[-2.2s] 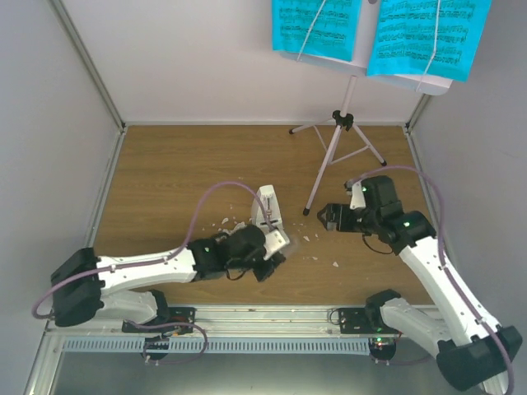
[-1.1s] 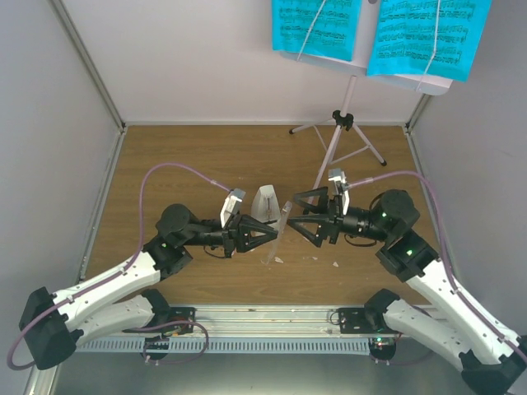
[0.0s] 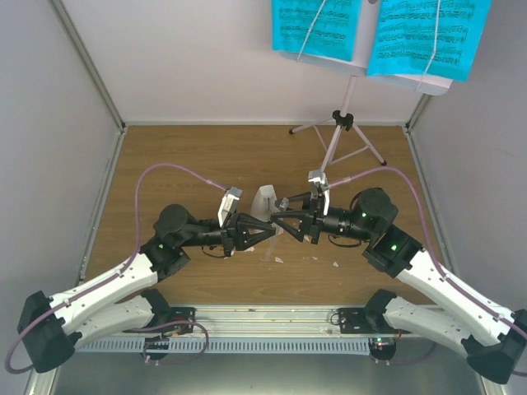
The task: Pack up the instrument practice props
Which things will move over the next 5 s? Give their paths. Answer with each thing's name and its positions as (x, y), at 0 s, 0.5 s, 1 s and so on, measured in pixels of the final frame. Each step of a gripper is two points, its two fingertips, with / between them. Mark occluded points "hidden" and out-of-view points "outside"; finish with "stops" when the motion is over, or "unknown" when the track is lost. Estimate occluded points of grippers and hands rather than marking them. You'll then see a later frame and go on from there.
clear plastic metronome cover: (275, 229) (281, 227) (291, 221) (291, 216) (284, 217) (278, 217) (274, 215) (272, 214) stops
robot's left gripper: (274, 229)/(274, 230) (267, 215)/(269, 233) (243, 221)/(259, 226) (233, 229)/(251, 229) (230, 228)/(248, 229) stops
robot's right gripper: (272, 216)/(276, 204) (277, 212)/(284, 201) (291, 210)/(304, 201) (282, 203)/(297, 196) (275, 206)/(290, 200) (267, 206)/(282, 200) stops

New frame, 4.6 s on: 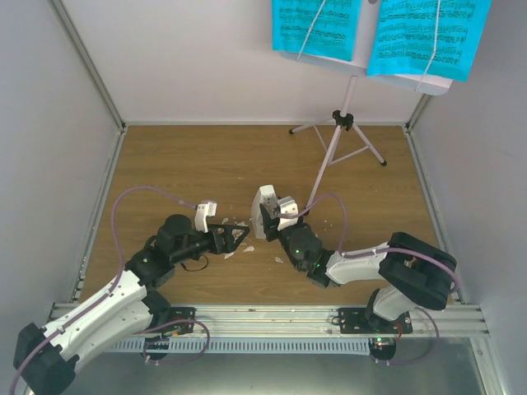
robot's right gripper: (261, 204)/(277, 198) (264, 203)/(280, 198) (263, 204)/(279, 199) (264, 204)/(280, 198) (263, 205)/(278, 199) (262, 206)/(278, 200) (263, 206)/(278, 200) (261, 206)/(277, 199) (260, 203)/(276, 197) (252, 208)/(278, 197) (267, 208)/(297, 195)

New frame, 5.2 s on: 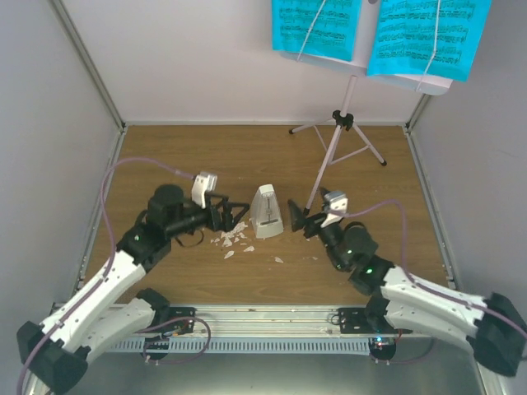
clear plastic metronome cover: (268, 208) (268, 208) (268, 208) (269, 208) (269, 209) (269, 210) (240, 195) (177, 160) (180, 153) (189, 157) (190, 158)
white metronome: (267, 214) (267, 214) (267, 214) (267, 214) (268, 215) (267, 215) (238, 201) (175, 166) (179, 158) (187, 162) (189, 164)
robot's left gripper: (227, 198)/(248, 207) (258, 171)/(272, 195) (267, 177)/(279, 202) (269, 187)/(276, 202) (270, 187)/(276, 200) (272, 191)/(277, 205) (231, 169)/(240, 179) (159, 134)/(171, 139) (168, 134)/(179, 139) (178, 134)/(190, 142) (170, 111)/(191, 124)
robot's right gripper: (290, 200)/(321, 188) (304, 207)/(331, 199) (305, 214)/(329, 205) (304, 217)/(328, 208) (306, 217)/(330, 208) (308, 217)/(332, 209) (309, 218)/(333, 210) (309, 218)/(334, 211) (313, 215)/(339, 209) (321, 213)/(349, 208) (329, 205)/(359, 201)

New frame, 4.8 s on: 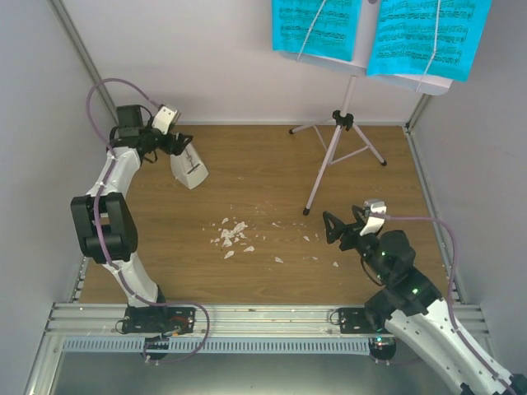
pink tripod music stand: (354, 76) (354, 76) (354, 76) (354, 76) (354, 76) (354, 76) (343, 88) (323, 105) (297, 120) (277, 129) (274, 132)
blue sheet music page: (316, 21) (316, 21) (316, 21) (316, 21) (316, 21) (316, 21) (297, 31) (266, 47) (226, 64) (197, 73) (190, 76)
blue sheet music page: (428, 33) (428, 33) (428, 33) (428, 33) (428, 33) (428, 33) (422, 39) (407, 49) (381, 61) (359, 70) (354, 74)
robot's left gripper: (174, 126)/(193, 138) (187, 98)/(212, 116) (202, 150)/(226, 165) (192, 151)/(219, 165) (189, 152)/(216, 166) (189, 153)/(217, 167) (190, 154)/(218, 167) (192, 154)/(219, 168) (194, 155)/(222, 169) (197, 156)/(224, 170) (198, 157)/(225, 171)
robot's right gripper: (325, 213)/(353, 207) (326, 178)/(359, 176) (366, 132)/(391, 134) (350, 106)/(372, 98) (335, 104)/(355, 98) (341, 92)/(348, 90) (335, 101)/(341, 98) (305, 134)/(310, 130) (281, 157)/(285, 152) (265, 166)/(270, 162) (261, 172)/(278, 163)

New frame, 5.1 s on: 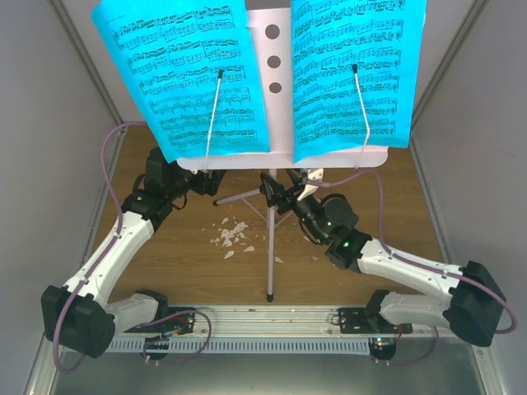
robot's left gripper: (198, 157)/(225, 171) (183, 156)/(213, 164) (162, 163)/(193, 166) (114, 143)/(155, 150) (153, 98)/(174, 119) (178, 94)/(191, 119) (266, 103)/(278, 130) (287, 99)/(306, 128) (297, 99)/(324, 125) (275, 101)/(300, 121) (287, 92)/(307, 108)
robot's right gripper: (263, 174)/(285, 163) (301, 188)/(330, 180) (361, 166)/(392, 173) (415, 113)/(450, 123) (416, 108)/(460, 91) (394, 137)/(424, 104) (389, 124)/(412, 100) (386, 124)/(404, 105) (385, 126)/(401, 106) (377, 124)/(390, 106) (351, 121)/(361, 105)

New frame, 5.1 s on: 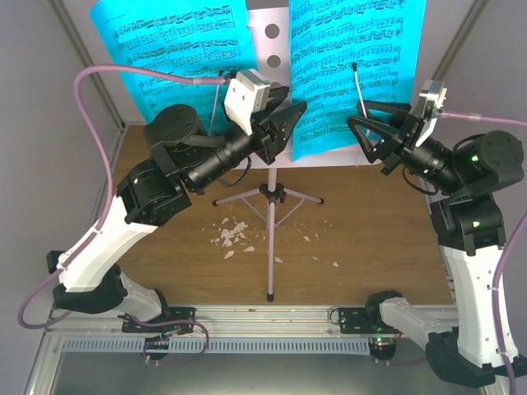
blue sheet music page: (354, 72) (343, 69) (328, 64) (223, 48) (106, 61) (103, 82) (131, 104) (179, 170) (211, 207) (216, 202) (181, 203)
robot's left gripper: (288, 91)/(305, 105) (298, 96)/(298, 96) (285, 93)/(285, 93) (187, 72)/(187, 72) (107, 69)/(107, 69) (97, 98)/(97, 98) (119, 134)/(119, 134) (151, 168)/(151, 168) (199, 192)/(199, 192) (192, 194)/(192, 194) (161, 214)/(161, 214)
robot's right gripper: (349, 118)/(358, 104) (351, 111)/(351, 110) (351, 113)/(352, 112) (352, 112)/(352, 111) (352, 114)/(356, 109) (350, 126)/(364, 107) (352, 144)/(373, 111) (350, 154)/(375, 117) (347, 159)/(375, 128) (345, 156)/(375, 130) (346, 153)/(379, 130)

